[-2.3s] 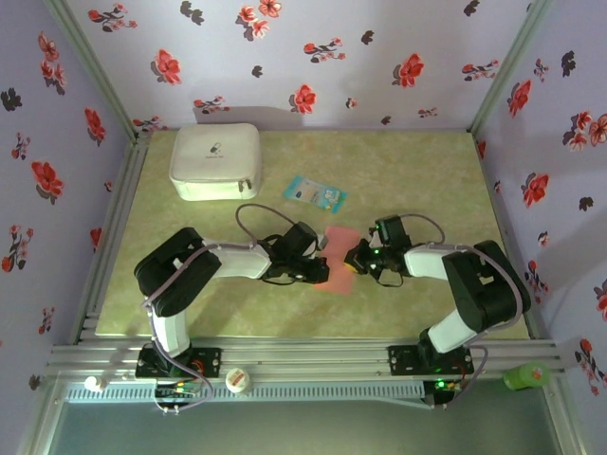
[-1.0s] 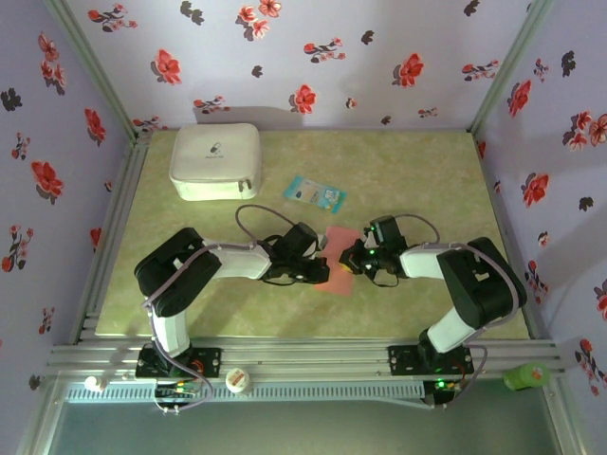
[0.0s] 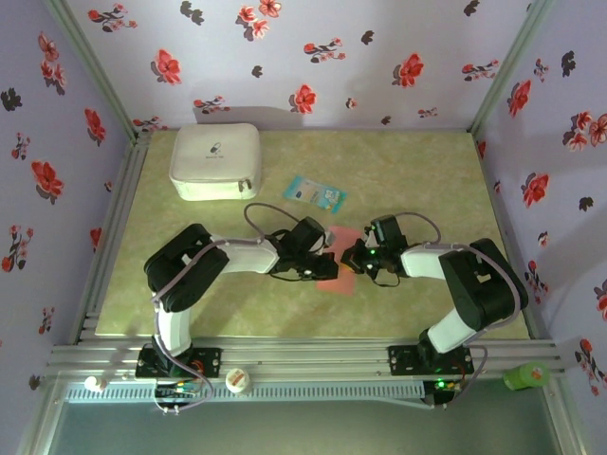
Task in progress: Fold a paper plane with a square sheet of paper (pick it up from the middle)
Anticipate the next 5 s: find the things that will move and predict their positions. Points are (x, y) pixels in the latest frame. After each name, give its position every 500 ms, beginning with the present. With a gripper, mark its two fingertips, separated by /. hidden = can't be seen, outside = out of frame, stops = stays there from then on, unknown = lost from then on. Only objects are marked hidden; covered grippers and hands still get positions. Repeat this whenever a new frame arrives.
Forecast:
robot's left gripper: (338, 276)/(338, 276) (326, 284)/(327, 284) (317, 287)/(318, 287) (331, 270)/(331, 270) (329, 274)/(330, 274) (330, 274)/(330, 274) (330, 274)/(331, 274) (333, 279)/(334, 279) (337, 256)/(340, 256) (332, 268)/(334, 268) (331, 275)/(333, 275)
robot's right gripper: (342, 261)/(342, 261) (342, 262)/(342, 262) (342, 261)/(342, 261) (343, 261)/(343, 261) (341, 258)/(341, 258) (338, 269)/(338, 269) (361, 261)/(361, 261) (363, 254)/(364, 255) (355, 266)/(359, 270) (352, 278)/(357, 284) (350, 279)/(356, 286)

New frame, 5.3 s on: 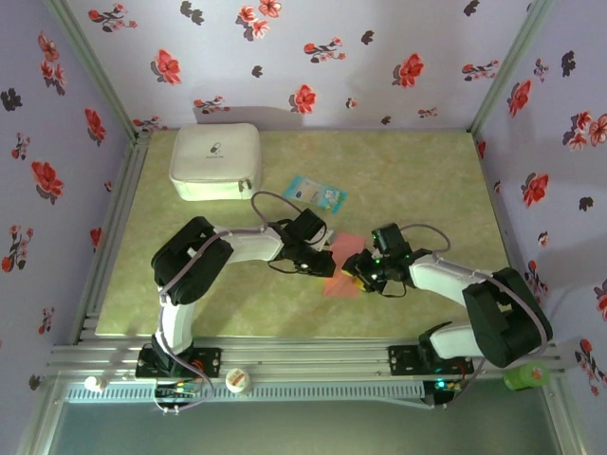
pink paper sheet: (344, 264) (345, 265) (345, 265) (344, 264) (344, 264) (342, 261) (362, 243) (375, 248) (356, 253) (330, 256) (324, 256)
robot's left gripper: (331, 275)/(333, 275) (332, 274)/(333, 275) (331, 274)/(333, 275) (332, 274)/(333, 274) (331, 274)/(333, 275) (326, 271)/(332, 271) (293, 242)/(309, 243) (242, 239)/(272, 233) (218, 241)/(246, 229) (242, 236)/(262, 230) (278, 240)/(289, 236)
robot's right gripper: (345, 271)/(353, 281) (349, 275)/(359, 285) (348, 280)/(358, 290) (346, 262)/(357, 272) (348, 254)/(355, 263) (352, 259)/(353, 259) (365, 231)/(366, 231) (385, 233)/(385, 233) (330, 246)/(333, 245) (308, 247)/(322, 247) (343, 256)/(346, 257)

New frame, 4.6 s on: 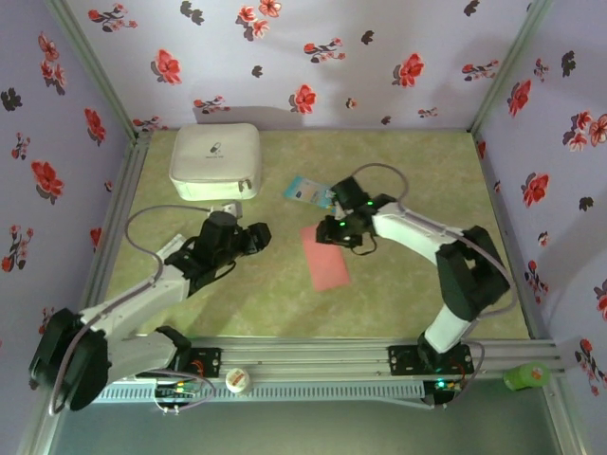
robot's left gripper: (250, 234)/(266, 229) (282, 243)/(293, 239) (292, 246)/(303, 242) (296, 251)/(307, 246) (302, 254)/(311, 250) (307, 255)/(313, 253) (310, 253)/(311, 252) (305, 249)/(306, 249) stops
robot's right gripper: (320, 241)/(333, 243) (341, 255)/(344, 256) (339, 260)/(339, 260) (336, 260)/(337, 261) (336, 260)/(337, 260) (336, 260)/(337, 260) (334, 256)/(338, 260) (325, 257)/(335, 254) (306, 290)/(315, 274) (309, 282)/(318, 267) (308, 280)/(317, 267)

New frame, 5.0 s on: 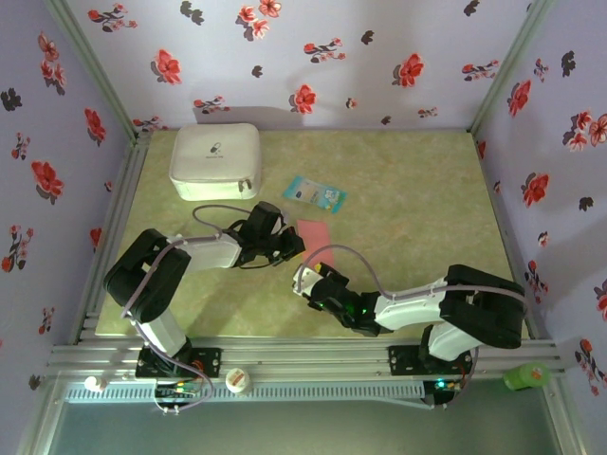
robot's left gripper: (305, 249)/(305, 249) (305, 249)/(305, 249) (298, 252)/(306, 246) (283, 236)/(295, 230) (300, 235)/(308, 231) (302, 244)/(309, 241) stops
robot's right gripper: (308, 280)/(317, 267) (313, 275)/(317, 270) (314, 274)/(314, 274) (307, 276)/(307, 276) (303, 274)/(303, 274) (303, 274)/(304, 274) (302, 273)/(304, 272) (302, 272)/(305, 271) (304, 271)/(307, 270) (308, 268)/(309, 268) (311, 267)/(311, 267)

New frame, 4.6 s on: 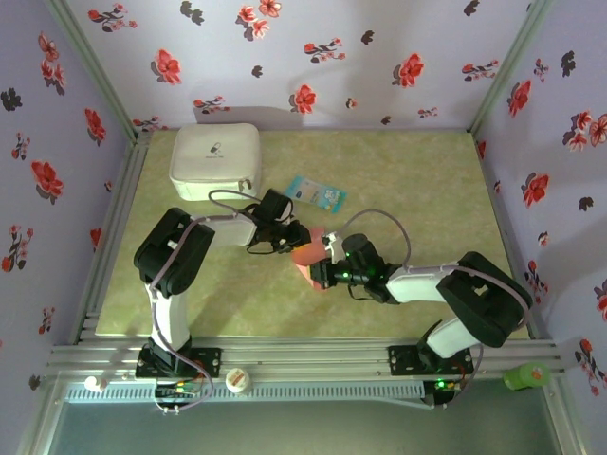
robot's right gripper: (309, 268)/(309, 268) (312, 266)/(312, 266) (314, 262)/(314, 262) (316, 259)/(317, 259) stops

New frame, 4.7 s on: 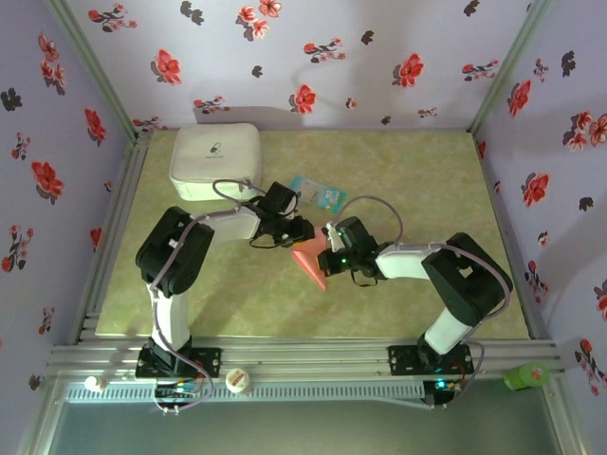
robot's left gripper: (305, 240)/(313, 237) (309, 241)/(309, 240) (314, 254)/(314, 254) (311, 260)/(311, 260) stops
robot's right gripper: (320, 261)/(321, 261) (320, 261)/(320, 261) (320, 261)/(320, 261) (320, 261)/(320, 261) (320, 261)/(320, 261) (323, 250)/(333, 249) (309, 275)/(310, 275) (311, 280)/(313, 280) (314, 283)/(315, 283) (315, 285)/(317, 285) (323, 293)/(323, 293)

